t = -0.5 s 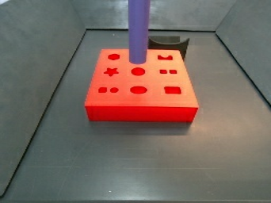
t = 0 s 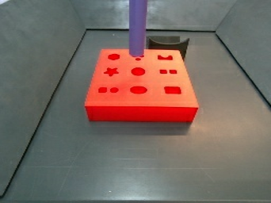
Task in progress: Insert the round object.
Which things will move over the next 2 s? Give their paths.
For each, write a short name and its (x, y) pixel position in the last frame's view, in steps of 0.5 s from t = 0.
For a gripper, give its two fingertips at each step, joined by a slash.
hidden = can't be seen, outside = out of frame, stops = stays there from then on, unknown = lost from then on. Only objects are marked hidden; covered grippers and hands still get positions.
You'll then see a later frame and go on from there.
purple cylinder: (138, 25) (143, 31) (141, 36) (139, 37) (136, 37)
gripper: outside outside (131, 10)/(152, 10) (128, 12)/(149, 12) (125, 14)/(147, 14)

